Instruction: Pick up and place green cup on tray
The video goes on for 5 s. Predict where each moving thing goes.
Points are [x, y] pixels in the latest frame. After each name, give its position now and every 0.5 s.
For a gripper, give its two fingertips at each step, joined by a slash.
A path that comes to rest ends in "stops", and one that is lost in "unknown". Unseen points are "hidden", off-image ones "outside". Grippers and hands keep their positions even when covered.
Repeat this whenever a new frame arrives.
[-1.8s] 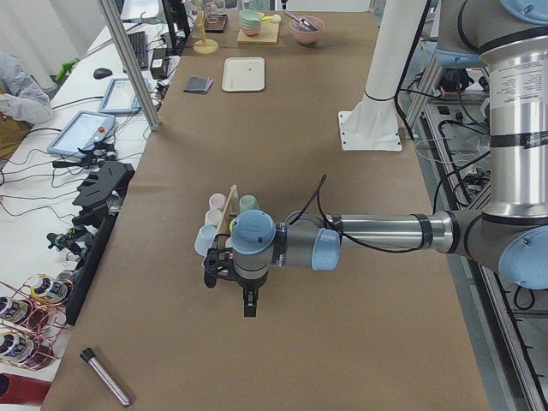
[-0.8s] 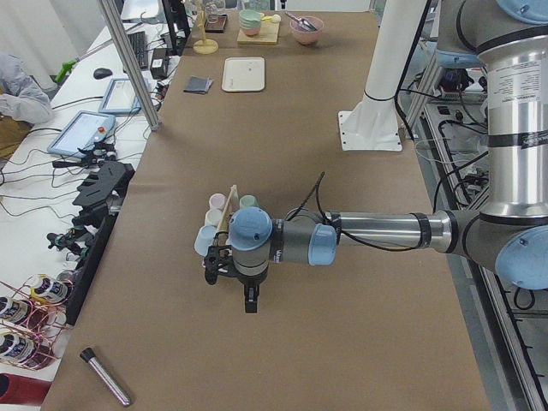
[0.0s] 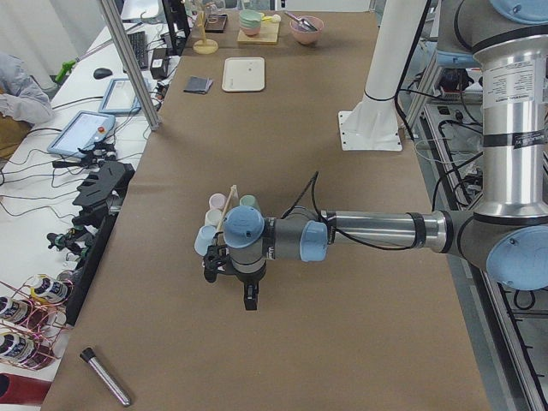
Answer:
robot's left gripper: [253, 303]/[255, 273] [256, 278]/[259, 250] [248, 244]/[261, 228] [237, 214]/[262, 216] [229, 194]/[255, 208] [231, 183]/[252, 199] [243, 185]/[260, 200] [249, 187]/[264, 201] [246, 190]/[260, 205] [247, 197]/[260, 212] [245, 197]/[257, 212]
robot's right gripper: [286, 11]/[287, 5] [286, 12]/[287, 5] [286, 12]/[288, 5] [286, 11]/[288, 5] [286, 10]/[288, 4] [291, 10]/[293, 4] [286, 9]/[288, 4] [265, 21]/[267, 16] [252, 44]/[251, 38] [247, 54]/[246, 47] [244, 57]/[243, 50]

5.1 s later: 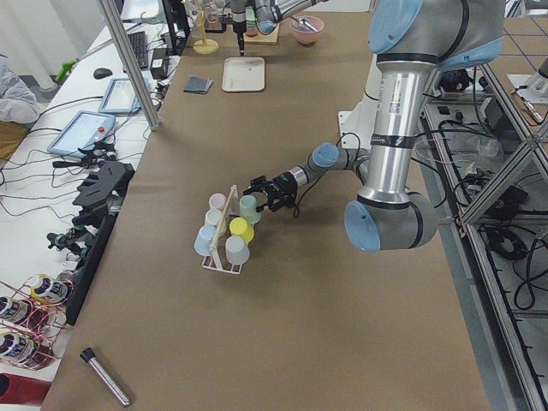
green cup: [250, 209] [248, 208] [246, 207] [244, 207] [242, 206] stops
cream tray: [244, 74] [244, 74] [244, 74] [245, 73] [246, 73] [245, 72] [235, 69] [226, 67] [224, 75] [226, 88] [227, 100]
robot's left gripper: [244, 196]/[256, 210] [242, 195]/[254, 210] [241, 197]/[252, 211] [240, 197]/[251, 212] [240, 196]/[250, 211] [239, 197]/[248, 210] [241, 200]/[243, 203] [242, 195]/[245, 200] [244, 190]/[254, 204] [245, 195]/[255, 211] [242, 197]/[252, 214]
robot's right gripper: [244, 58]/[243, 52] [245, 62]/[244, 56] [246, 62]/[245, 60] [246, 62]/[246, 62] [246, 62]/[246, 61] [243, 57]/[243, 56] [237, 51]/[237, 51] [227, 49]/[227, 48] [223, 56]/[223, 55] [226, 69]/[226, 69] [227, 81]/[227, 81]

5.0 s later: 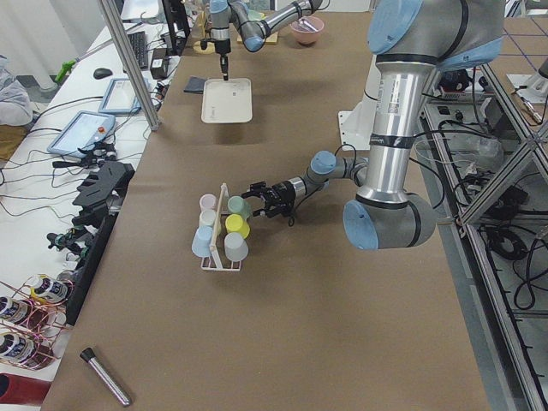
green cup: [239, 207] [239, 207] [239, 207] [238, 206] [238, 204] [239, 197] [242, 186] [246, 175] [262, 169] [268, 152] [272, 134]
cream tray: [227, 100] [234, 111] [241, 121] [245, 127] stops
robot's left gripper: [242, 197]/[252, 214] [236, 195]/[246, 212] [232, 195]/[241, 212] [229, 195]/[238, 211] [227, 194]/[233, 207] [228, 185]/[234, 198] [231, 174]/[239, 187] [234, 163]/[244, 176] [251, 166]/[264, 182] [269, 168]/[276, 172] [270, 147]/[275, 142]
robot's right gripper: [227, 81]/[227, 81] [236, 96]/[236, 96] [245, 104]/[245, 104] [247, 105]/[247, 105] [248, 106]/[248, 106] [249, 107]/[249, 107] [248, 108]/[250, 105] [242, 102]/[245, 96] [233, 89]/[236, 83] [228, 77]/[230, 71] [227, 45]/[227, 37]

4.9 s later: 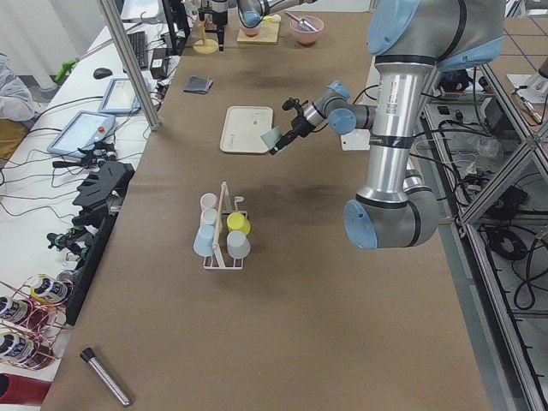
green cup: [272, 139] [270, 121] [265, 114] [255, 113] [237, 111] [239, 117] [243, 118] [247, 119] [251, 120] stops
robot's left gripper: [271, 154]/[276, 151] [267, 131]/[272, 123] [261, 127]/[266, 118] [246, 127]/[250, 117] [236, 125]/[239, 116] [237, 130]/[240, 121] [244, 131]/[246, 122] [247, 131]/[249, 121] [248, 129]/[252, 116] [254, 125]/[259, 113] [260, 121]/[267, 108]
robot's right gripper: [224, 53]/[223, 46] [249, 34]/[247, 24] [268, 19]/[264, 10] [273, 11]/[271, 3] [275, 14]/[273, 8] stops

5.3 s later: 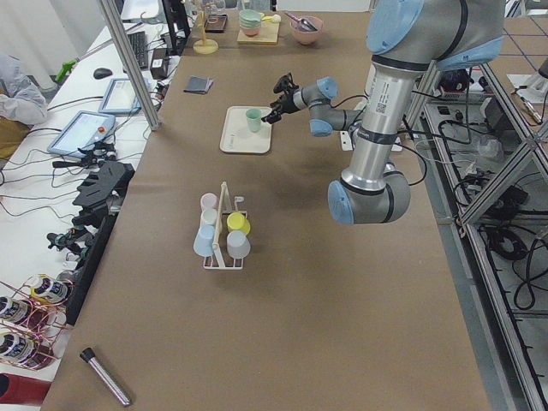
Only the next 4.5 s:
robot's left gripper: [263, 120]/[271, 107] [247, 137]/[255, 122] [230, 179]/[237, 161] [234, 245]/[243, 219] [241, 287]/[244, 256] [249, 299]/[252, 267] [254, 300]/[255, 268] stops

